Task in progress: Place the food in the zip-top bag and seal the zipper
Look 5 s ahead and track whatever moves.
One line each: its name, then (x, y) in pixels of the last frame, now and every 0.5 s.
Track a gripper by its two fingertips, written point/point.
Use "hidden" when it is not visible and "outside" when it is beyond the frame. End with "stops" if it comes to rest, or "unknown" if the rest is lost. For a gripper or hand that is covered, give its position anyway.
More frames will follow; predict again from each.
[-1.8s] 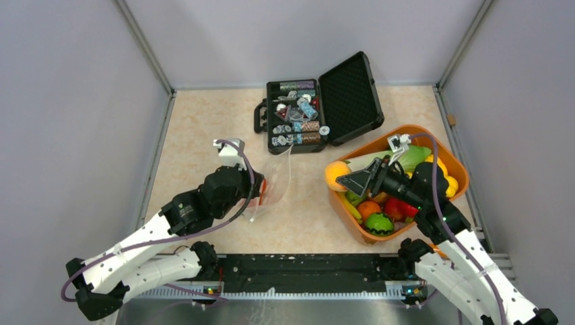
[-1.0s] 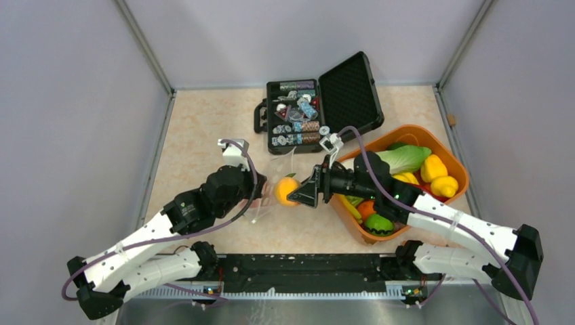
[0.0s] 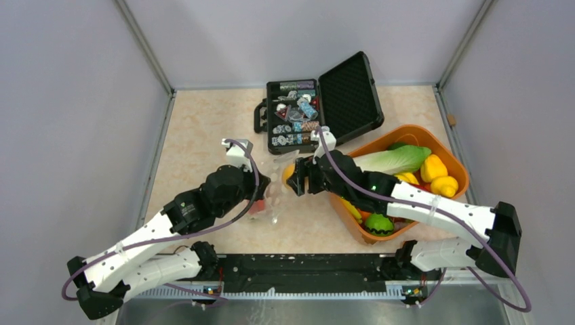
round yellow-orange fruit: (293, 174) (289, 174) (288, 177) (288, 176) (286, 171) (277, 187) (266, 195) (260, 196) stops
robot's left gripper: (269, 179)/(269, 179) (271, 181)/(271, 181) (270, 180)/(270, 180) (270, 180)/(270, 180) (270, 180)/(270, 180) (268, 177)/(268, 177) (264, 176)/(264, 176) (259, 174)/(259, 174) stops
robot's right gripper: (289, 180)/(307, 174) (280, 180)/(296, 172) (287, 184)/(304, 176) (283, 182)/(300, 175) (282, 173)/(299, 170) (277, 172)/(296, 168) (280, 174)/(298, 168) (323, 162)/(343, 161) (359, 172)/(382, 176) (363, 183)/(387, 187) (366, 185)/(389, 191)

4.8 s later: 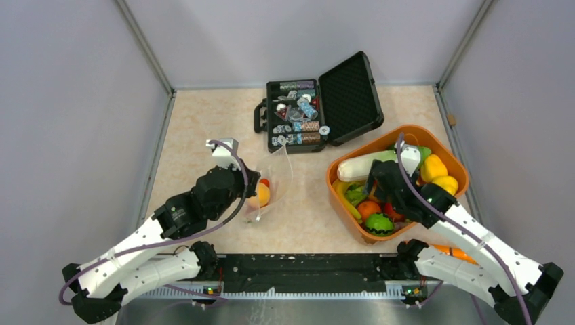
brown kiwi: (378, 193) hidden hidden (373, 186) (363, 188) (353, 189) stops
robot's right gripper: (368, 182)/(392, 189) (371, 187)/(392, 194) (374, 187)/(386, 192) (374, 182)/(386, 187) (363, 184)/(376, 188) (379, 170)/(402, 179) (401, 188)/(428, 200) (396, 192)/(421, 202) (389, 194)/(413, 202) (380, 198)/(407, 206) (380, 204)/(401, 211)

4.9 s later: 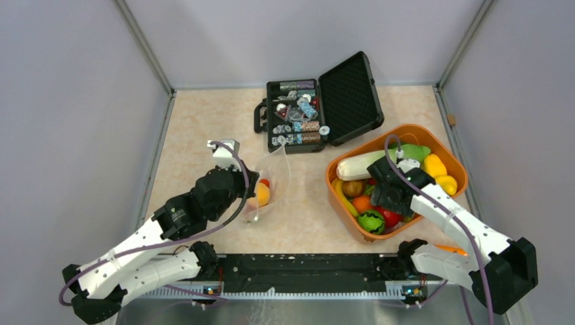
round yellow-orange fruit: (258, 195) (259, 195) (260, 195) (261, 196) (261, 197) (261, 198) (262, 194) (264, 192) (265, 190) (271, 187) (271, 186)
red apple: (388, 215) (366, 203) (344, 191) (320, 181) (289, 178) (286, 177) (278, 197) (274, 202) (272, 201) (263, 206) (264, 206)
robot's left gripper: (257, 174)/(257, 174) (258, 174)/(258, 174) (261, 175)/(261, 175) (265, 177)/(265, 177) (268, 179)/(268, 179) (266, 178)/(266, 178) (262, 175)/(262, 175) stops
robot's right gripper: (380, 204)/(401, 211) (377, 182)/(397, 193) (356, 168)/(370, 175) (310, 174)/(322, 173) (277, 174)/(292, 167) (275, 172)/(294, 164) (271, 169)/(294, 159) (290, 167)/(308, 158) (296, 193)/(309, 188) (318, 176)/(337, 174) (389, 172)/(410, 182)

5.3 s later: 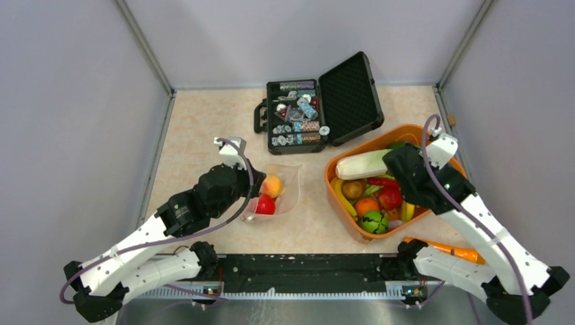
yellow pear: hidden (441, 186) (440, 187) (435, 188) (429, 189) (429, 189) (426, 186) (422, 177) (389, 148) (341, 159) (296, 175)
robot's right gripper: (400, 165)/(424, 178) (424, 161)/(451, 175) (434, 167)/(460, 181) (425, 177)/(434, 182) (418, 174)/(436, 186) (415, 183)/(441, 196) (414, 186)/(434, 196) (413, 171)/(433, 183) (384, 142)/(398, 149) (339, 157)/(351, 155) (281, 180)/(295, 168)

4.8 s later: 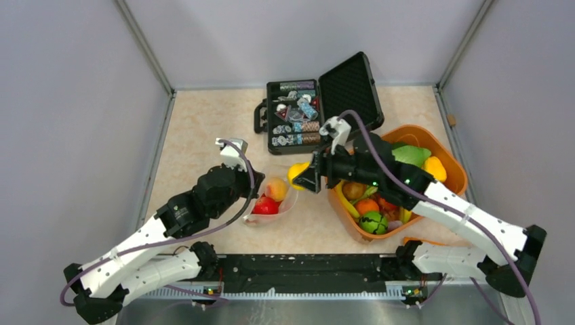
round yellow-orange fruit: (276, 189) (272, 188) (269, 187) (269, 185) (270, 186) (270, 186) (271, 185) (271, 183) (268, 184) (270, 180) (270, 178)
yellow pear: (301, 175) (291, 176) (281, 176) (281, 179) (279, 184) (278, 187) (278, 186) (278, 181) (273, 182) (275, 178) (276, 177)
robot's left gripper: (263, 174)/(263, 174) (263, 174)/(263, 174) (261, 174)/(261, 174) (262, 172)/(262, 172) (263, 172)/(263, 172) (263, 172)/(263, 172) (263, 172)/(263, 172) (258, 175)/(267, 177) (252, 176)/(252, 176) (244, 171)/(244, 171) (259, 177)/(259, 177)
robot's right gripper: (295, 178)/(309, 169) (266, 181)/(282, 168) (274, 180)/(292, 167) (273, 175)/(294, 162) (283, 168)/(306, 156) (300, 183)/(314, 178) (297, 177)/(298, 177) (291, 171)/(292, 171) (285, 172)/(286, 172) (276, 159)/(277, 159) (301, 164)/(320, 160)

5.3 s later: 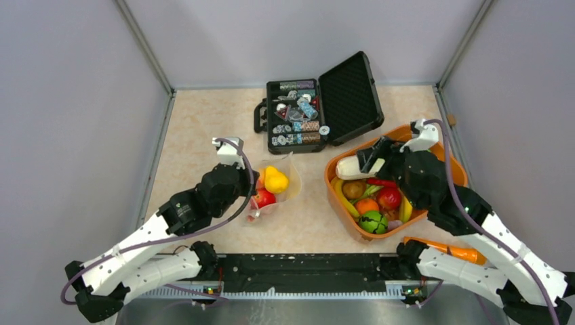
yellow bell pepper: hidden hidden (432, 170) (432, 170) (430, 171) (418, 158) (405, 142) (362, 142) (318, 164) (295, 174) (280, 183)
robot's right gripper: (358, 150)/(382, 154) (399, 167)/(423, 177) (421, 163)/(448, 178) (426, 162)/(450, 170) (422, 166)/(445, 172) (423, 166)/(441, 172) (416, 144)/(432, 152) (363, 142)/(371, 143) (319, 166)/(327, 163) (295, 176)/(304, 168) (280, 187)/(292, 176)

